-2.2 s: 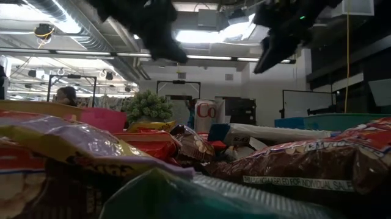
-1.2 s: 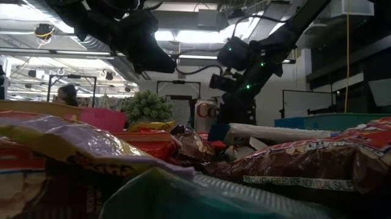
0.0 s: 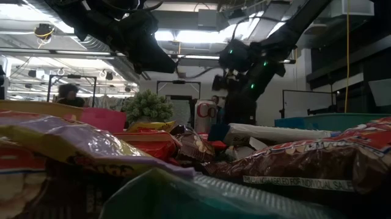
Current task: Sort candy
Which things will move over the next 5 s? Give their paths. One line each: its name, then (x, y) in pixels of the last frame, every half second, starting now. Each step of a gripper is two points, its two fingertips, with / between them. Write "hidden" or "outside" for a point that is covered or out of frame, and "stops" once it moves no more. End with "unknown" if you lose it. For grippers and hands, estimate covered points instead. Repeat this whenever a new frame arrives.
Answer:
red candy packet with white lettering: hidden (258, 86) (324, 97) hidden hidden hidden hidden hidden hidden hidden hidden
robot's left gripper: (175, 70)/(176, 66) (175, 70)/(176, 66) (175, 70)/(176, 66) (175, 70)/(176, 66) (175, 69)/(176, 65) (183, 50)/(185, 45) (190, 58)/(192, 53) (198, 83)/(200, 80) (195, 117)/(197, 116) (197, 113)/(202, 110) (194, 133)/(197, 132)
robot's right gripper: (217, 129)/(217, 129) (265, 88)/(265, 88) (344, 99)/(344, 99) (346, 103)/(340, 105) (352, 102)/(335, 106) (351, 102)/(334, 106) (341, 102)/(326, 106) (340, 102)/(325, 106) (331, 101)/(317, 105) stops

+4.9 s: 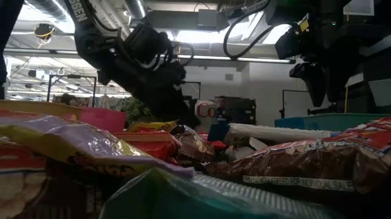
pale wrapped candy bar: hidden hidden hidden hidden hidden (164, 61) (65, 62) (30, 77) hidden hidden hidden
robot's left gripper: (196, 127)/(199, 125) (188, 142)/(190, 142) (186, 144)/(188, 144) (192, 137)/(194, 136) (213, 98)/(216, 96) (174, 59)/(174, 52) (51, 63)/(47, 55) (27, 73)/(25, 65) (43, 74)/(41, 63) (75, 70)/(76, 58) (80, 67)/(81, 55)
robot's right gripper: (332, 101)/(317, 105) (332, 101)/(317, 105) (332, 101)/(317, 105) (332, 101)/(317, 105) (316, 87)/(306, 85) (285, 79)/(280, 79) (255, 57)/(249, 63) (249, 76)/(243, 82) (228, 64)/(218, 71) (186, 82)/(178, 81) (179, 112)/(171, 106)

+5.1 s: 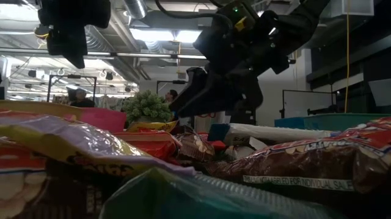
yellow candy packet: (153, 127) (152, 127) (152, 127) (157, 115) (163, 103) (185, 77) (238, 69) (298, 97) (305, 100) hidden hidden
robot's left gripper: (83, 67)/(84, 55) (88, 66)/(90, 54) (94, 65)/(97, 54) (94, 65)/(97, 54) (99, 64)/(102, 53) (113, 59)/(116, 48) (140, 44)/(143, 32) (153, 55)/(156, 46) (155, 70)/(159, 62) (145, 80)/(152, 70) (151, 81)/(159, 68)
robot's right gripper: (179, 112)/(171, 106) (175, 118)/(167, 111) (174, 126)/(168, 120) (171, 124)/(171, 123) (176, 114)/(176, 114) (201, 61)/(201, 61) (251, 57)/(251, 57) (304, 81)/(304, 81) (310, 83)/(310, 83) (316, 84)/(314, 84) (316, 84)/(313, 84)

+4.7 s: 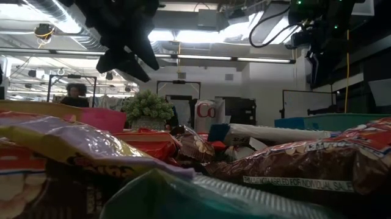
small red candy packet: hidden hidden hidden hidden hidden hidden hidden (155, 119) (139, 88) (93, 95) hidden
robot's left gripper: (149, 80)/(158, 70) (156, 68)/(163, 56) (155, 78)/(165, 66) (127, 117)/(139, 114) (129, 124)/(141, 122) (123, 145)/(134, 146) (126, 145)/(132, 145) (151, 124)/(154, 123) (130, 89)/(130, 89) (87, 99)/(86, 100) (77, 101)/(73, 105)

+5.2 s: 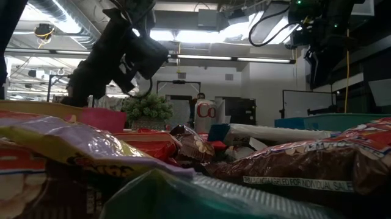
robot's left gripper: (78, 100)/(75, 105) (113, 86)/(110, 89) (119, 91)/(111, 88) (153, 92)/(147, 89) (152, 87)/(141, 82) (114, 113)/(95, 110) (111, 136)/(90, 135) (122, 146)/(102, 147) (125, 145)/(115, 146) (169, 96)/(162, 97) (106, 39)/(98, 30)

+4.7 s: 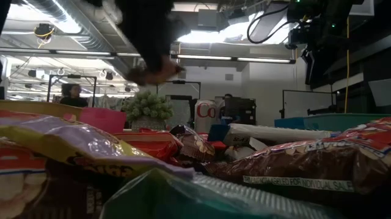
robot's left gripper: (163, 70)/(157, 68) (31, 27)/(18, 15) outside outside (40, 42)/(51, 34) (60, 67)/(86, 67) (49, 103)/(77, 107) (42, 131)/(70, 138) (45, 146)/(69, 154) (52, 149)/(64, 152) (77, 138)/(87, 141)

